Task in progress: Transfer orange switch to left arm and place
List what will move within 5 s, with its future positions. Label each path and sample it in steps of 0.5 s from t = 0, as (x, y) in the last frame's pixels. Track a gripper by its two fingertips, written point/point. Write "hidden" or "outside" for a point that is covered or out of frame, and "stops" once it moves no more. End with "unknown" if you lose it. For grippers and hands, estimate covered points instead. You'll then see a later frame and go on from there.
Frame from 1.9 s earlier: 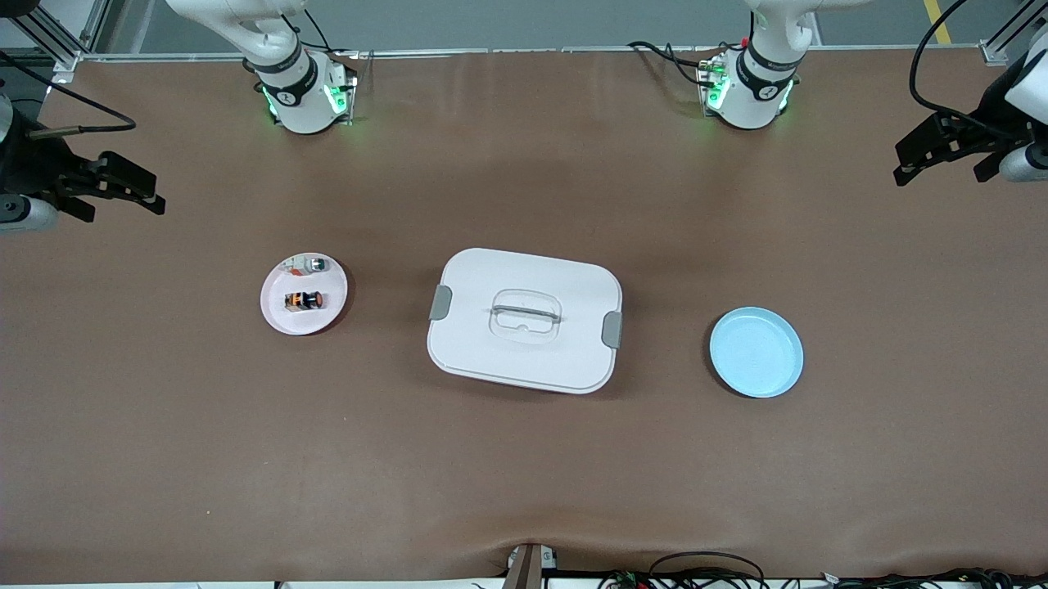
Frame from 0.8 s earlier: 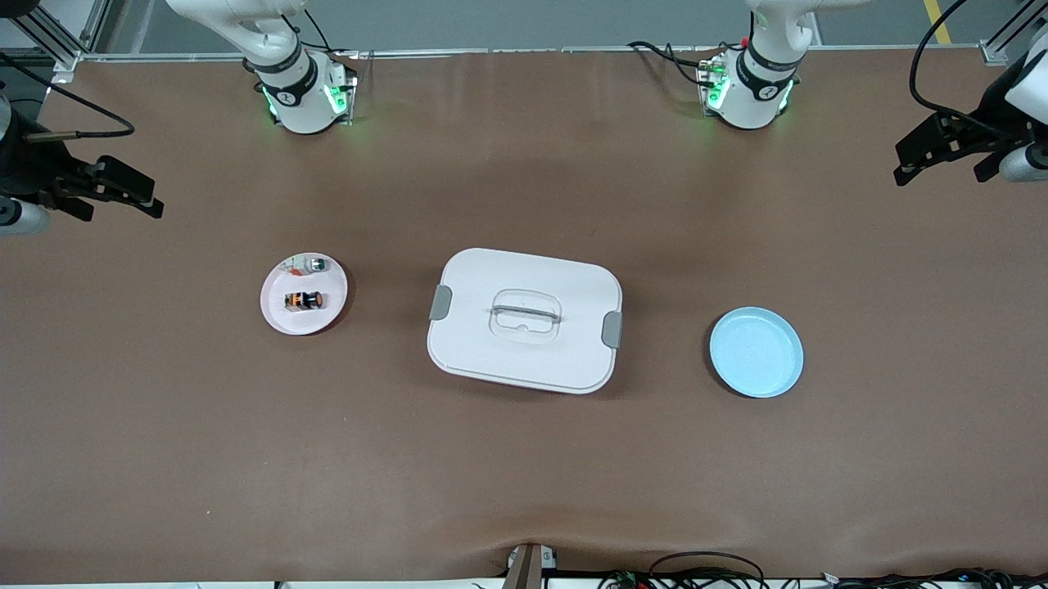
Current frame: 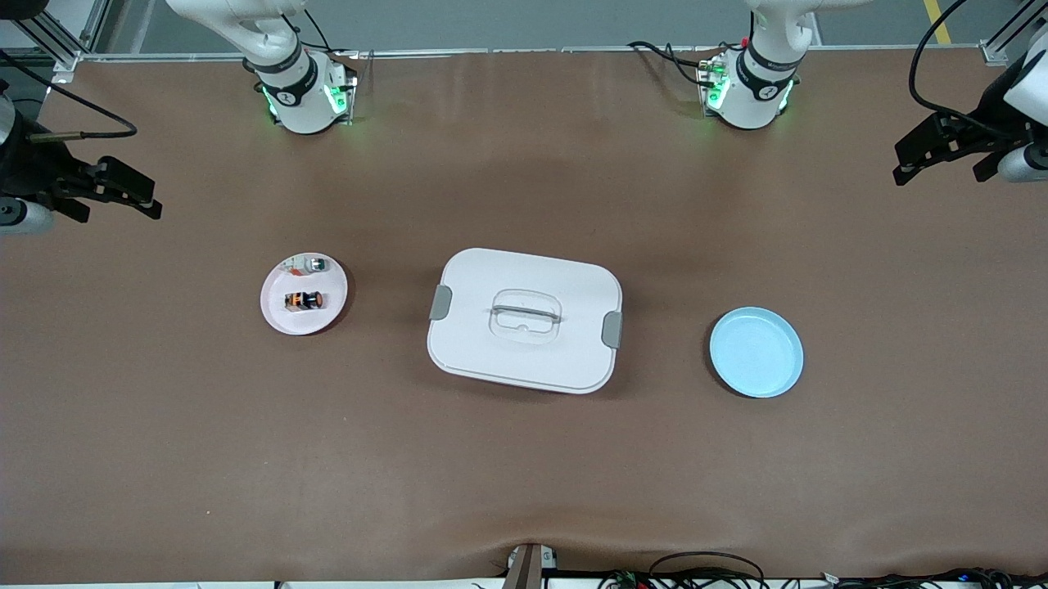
robot's right gripper: (91, 216)/(157, 213) (91, 216)/(157, 213) (89, 216)/(156, 213) (111, 222)/(174, 219) (132, 262)/(189, 263) (178, 278)/(230, 277) (226, 288)/(274, 287) (250, 290)/(294, 289) (256, 296)/(299, 295) (267, 305)/(308, 305) (275, 307)/(315, 306)

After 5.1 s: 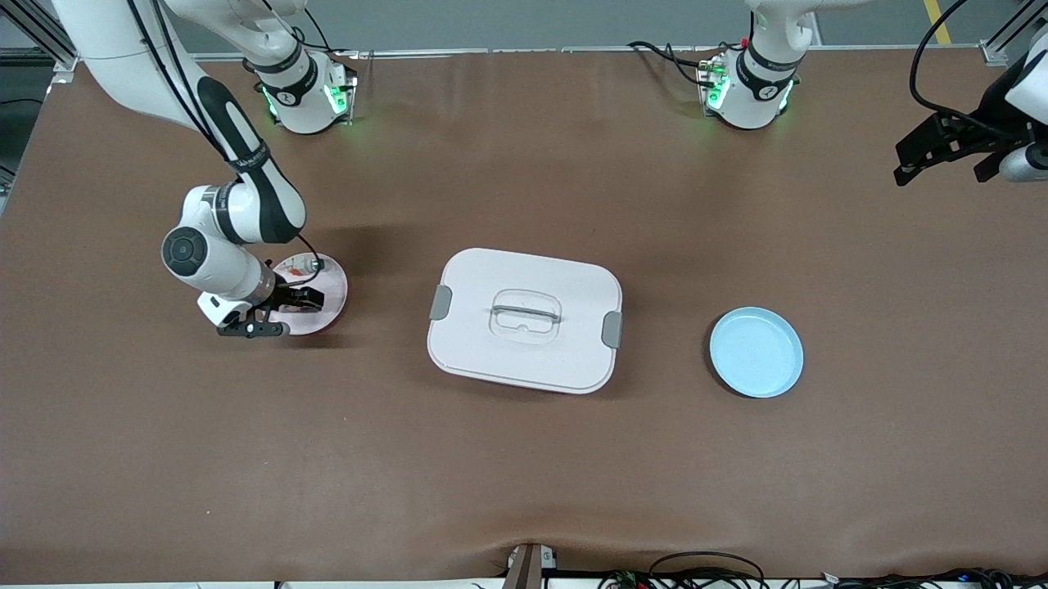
orange and black switch: (303, 301) (306, 299) (318, 296) (314, 293) (310, 289) (380, 264) (502, 199) (642, 190) (655, 209) stops
robot's left gripper: (900, 180)/(973, 177) (900, 180)/(973, 177) (900, 180)/(973, 177) (900, 180)/(973, 177) (896, 186)/(969, 183) (881, 190)/(952, 189) (804, 191)/(865, 203) (745, 183)/(800, 206) (706, 185)/(751, 213) (675, 203)/(716, 231) (652, 199)/(690, 226)
robot's right gripper: (276, 306)/(316, 306) (279, 306)/(319, 305) (289, 304)/(329, 302) (292, 302)/(322, 301) (293, 283)/(321, 291) (374, 249)/(397, 274) (511, 186)/(524, 228) (648, 180)/(655, 223) (664, 197)/(668, 242) (664, 198)/(668, 242) (663, 207)/(666, 251)

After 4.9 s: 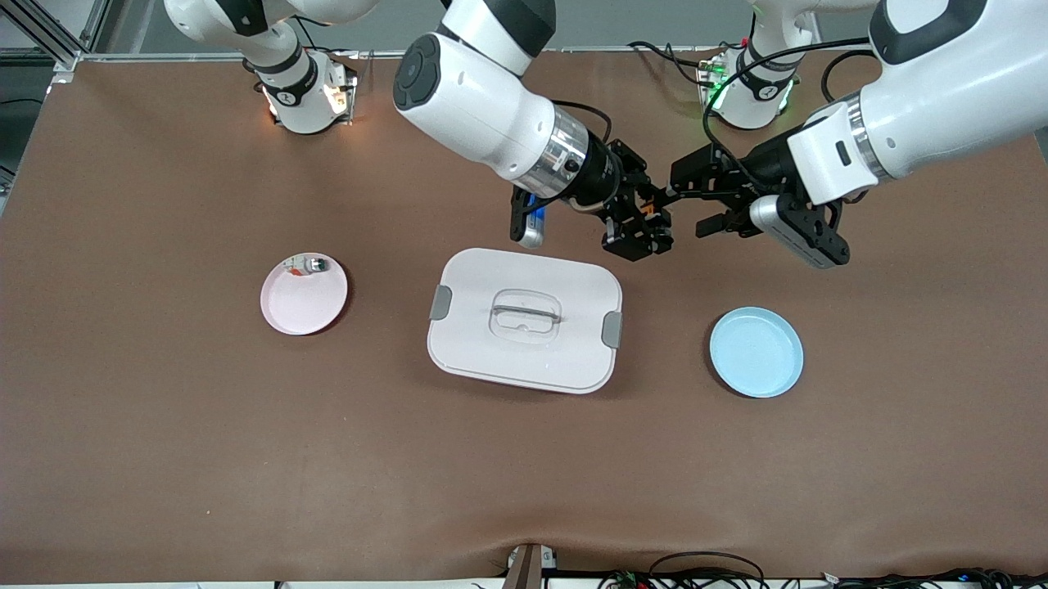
orange and black switch: (653, 216) (653, 223) (655, 224) (654, 227) (663, 243) (684, 260) (730, 275) (761, 288) (772, 297) (775, 304) (770, 309)
robot's left gripper: (657, 201)/(695, 228) (644, 203)/(680, 229) (644, 216)/(670, 233) (642, 218)/(661, 231) (648, 224)/(667, 236) (669, 238)/(690, 250) (725, 258)/(745, 272) (766, 270)/(784, 288) (770, 282)/(783, 302) (783, 291)/(790, 312) (778, 298)/(782, 318)
robot's right gripper: (663, 204)/(666, 248) (665, 209)/(667, 253) (665, 211)/(667, 256) (664, 212)/(665, 258) (662, 208)/(663, 262) (602, 201)/(616, 260) (424, 211)/(473, 242) (265, 238)/(328, 238) (152, 222)/(216, 218) (125, 217)/(191, 218) (114, 215)/(181, 216)

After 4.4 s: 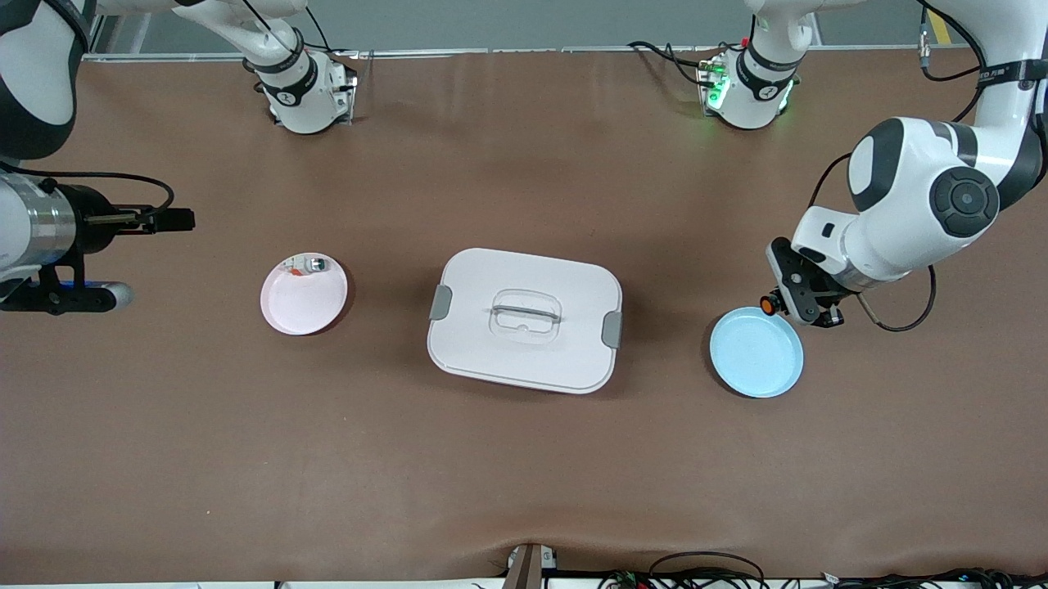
orange and black switch: (776, 303) (771, 308) (766, 314) (762, 320) (765, 328) (768, 335) (769, 341) (767, 344) stops
robot's left gripper: (781, 290)/(789, 311) (778, 297)/(783, 317) (773, 307)/(774, 327) (766, 313)/(766, 332) (774, 325)/(773, 342) (768, 332)/(767, 349) (774, 336)/(774, 353) (772, 340)/(771, 357) (767, 340)/(767, 357) (779, 329)/(779, 369) (811, 313)/(820, 361)
robot's right gripper: (125, 217)/(191, 218) (117, 217)/(184, 218) (112, 223)/(180, 223) (109, 237)/(177, 237) (108, 234)/(176, 229) (98, 240)/(166, 233) (89, 237)/(157, 230) (71, 235)/(140, 229) (59, 226)/(130, 220) (50, 224)/(122, 218) (48, 220)/(119, 217)

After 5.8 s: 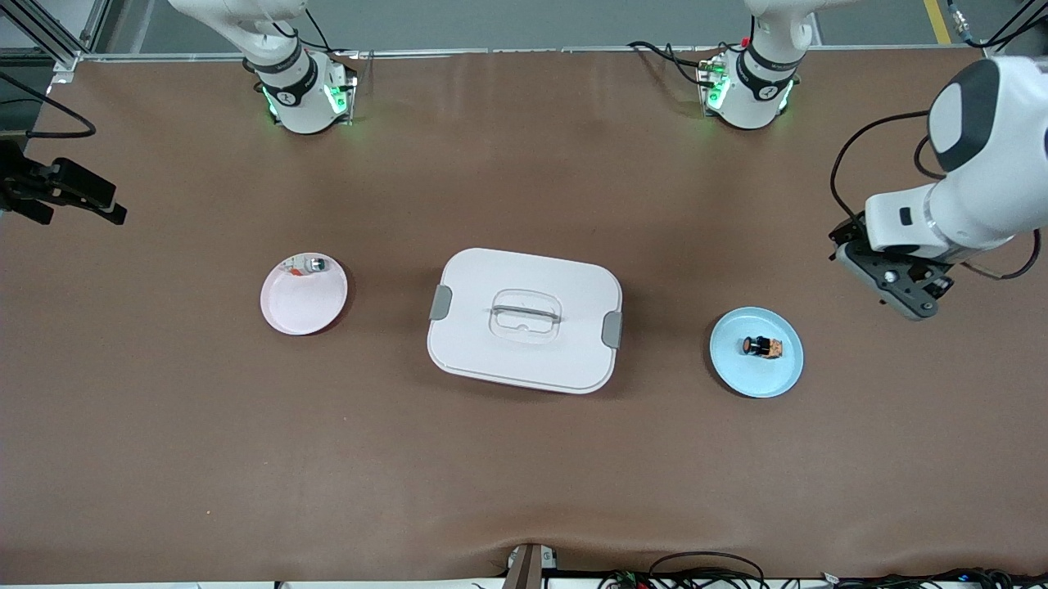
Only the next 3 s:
robot's left gripper: (836, 257)/(883, 297) (872, 234)/(939, 256) (884, 224)/(955, 226) (890, 222)/(961, 222) (890, 190)/(966, 190) (884, 176)/(956, 177) (882, 174)/(955, 174)

